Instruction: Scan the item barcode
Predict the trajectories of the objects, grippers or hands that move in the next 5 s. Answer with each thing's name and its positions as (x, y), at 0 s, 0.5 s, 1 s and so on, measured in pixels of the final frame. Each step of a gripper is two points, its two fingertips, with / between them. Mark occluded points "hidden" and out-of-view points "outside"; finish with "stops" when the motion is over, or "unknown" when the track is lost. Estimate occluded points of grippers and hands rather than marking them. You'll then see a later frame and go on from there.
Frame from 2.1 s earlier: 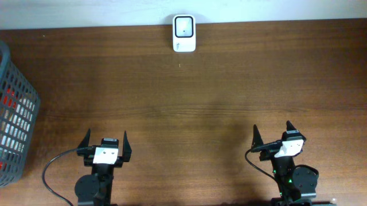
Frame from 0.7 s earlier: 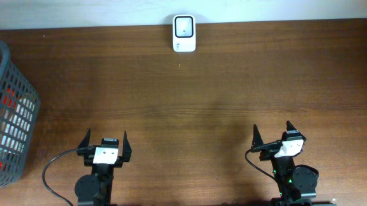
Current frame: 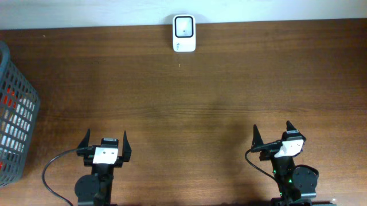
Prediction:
robot's left gripper: (91, 130)/(123, 132) (89, 128)/(122, 129) (84, 110)/(119, 113) (91, 72)/(124, 79) (14, 23)/(56, 19) outside outside outside/(3, 102) outside outside outside

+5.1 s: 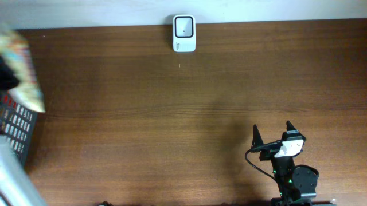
cream and blue snack bag: (22, 70) (129, 100) (167, 112) (194, 121) stops
robot's left gripper: (4, 62)/(4, 62) (130, 98)/(130, 98) (186, 99)/(186, 99) (180, 101)/(205, 107) outside/(15, 39) outside outside outside outside outside outside

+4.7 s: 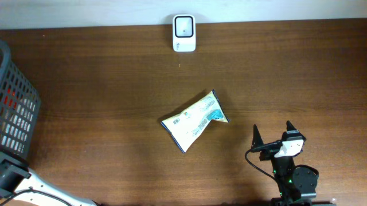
cream and blue snack bag: (194, 121) (194, 121) (194, 121) (194, 121) (197, 119) (205, 118) stops
small teal tissue pack: hidden hidden hidden (154, 114) (164, 120) (179, 130) (178, 119) (177, 114) stops
robot's left gripper: outside outside outside (152, 101)/(153, 101) (165, 115)/(165, 115) (178, 128)/(180, 129) (172, 106)/(187, 116) outside outside outside/(6, 111) outside/(15, 118)

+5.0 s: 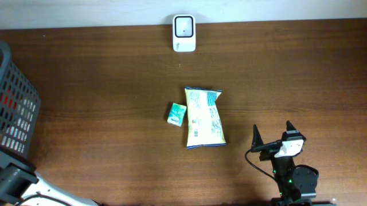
orange spaghetti packet: (7, 121) hidden (2, 98) (81, 94) (139, 95) (147, 104) (155, 112) stops
white tube with gold cap: (17, 124) (17, 124) (13, 122) (11, 121) (11, 121) (11, 121) (11, 121) (11, 121) (11, 121) (11, 121) (6, 119)
robot's left gripper: outside/(15, 118) outside/(1, 122) outside (75, 43)/(78, 43) (152, 101)/(154, 101) (128, 76)/(153, 69) outside outside outside outside/(13, 115) (8, 125)/(16, 121)

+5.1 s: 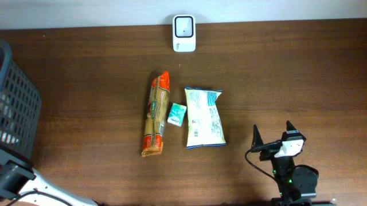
cream and blue snack bag: (205, 118) (205, 118) (205, 118) (205, 118) (205, 118) (205, 118) (205, 118) (205, 118) (205, 118) (205, 118) (209, 126)
white tube with gold cap: (5, 119) (2, 114) hidden (125, 78) (142, 106) stops
robot's left gripper: (9, 121)/(10, 120) outside outside (140, 97)/(140, 97) (134, 112)/(157, 107) (102, 75)/(134, 77) (71, 79)/(101, 80) (76, 81)/(104, 82) stops
robot's right gripper: (256, 125)/(286, 122) (256, 125)/(286, 122) (256, 125)/(286, 122) (256, 125)/(286, 122) (256, 125)/(286, 122) (256, 125)/(286, 122) (252, 126)/(282, 120) (236, 119)/(260, 104) (201, 76)/(214, 68) (181, 96)/(181, 96) (228, 93)/(228, 93)

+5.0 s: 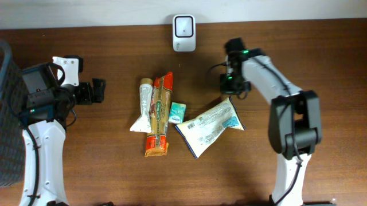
cream and blue snack bag: (209, 126) (209, 126) (203, 133) (210, 114) (219, 82) (216, 55) (211, 28) (200, 8) (195, 13) (205, 24) (253, 70)
robot's right gripper: (228, 93)/(228, 93) (227, 112)/(241, 111) (208, 127)/(211, 126) (220, 102)/(220, 102) (236, 80)/(236, 80) (235, 79)/(235, 79) (220, 8)/(220, 8) (193, 8)/(193, 8) (189, 11)/(189, 11) (197, 15)/(197, 15) (273, 60)/(274, 60)

